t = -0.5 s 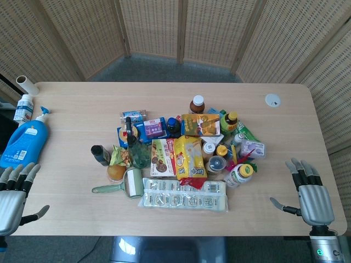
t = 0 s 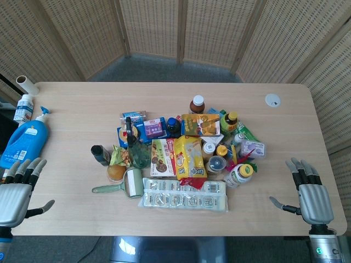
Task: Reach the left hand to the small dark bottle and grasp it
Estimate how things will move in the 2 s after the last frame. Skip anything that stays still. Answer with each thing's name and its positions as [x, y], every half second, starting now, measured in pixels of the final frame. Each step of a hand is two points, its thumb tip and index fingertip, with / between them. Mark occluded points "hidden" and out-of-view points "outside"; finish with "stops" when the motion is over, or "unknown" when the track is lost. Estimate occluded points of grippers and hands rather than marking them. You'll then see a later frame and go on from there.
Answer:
small dark bottle: [101, 155] [101, 155] [102, 155] [103, 153] [104, 146]
left robot hand: [54, 201]/[46, 160] [73, 182]/[66, 146] [94, 167]/[87, 135] [108, 162]/[104, 134] [108, 155]/[105, 135]
right robot hand: [270, 197]/[286, 162] [275, 196]/[293, 162] [280, 196]/[299, 162] [284, 197]/[305, 163] [284, 197]/[304, 163]

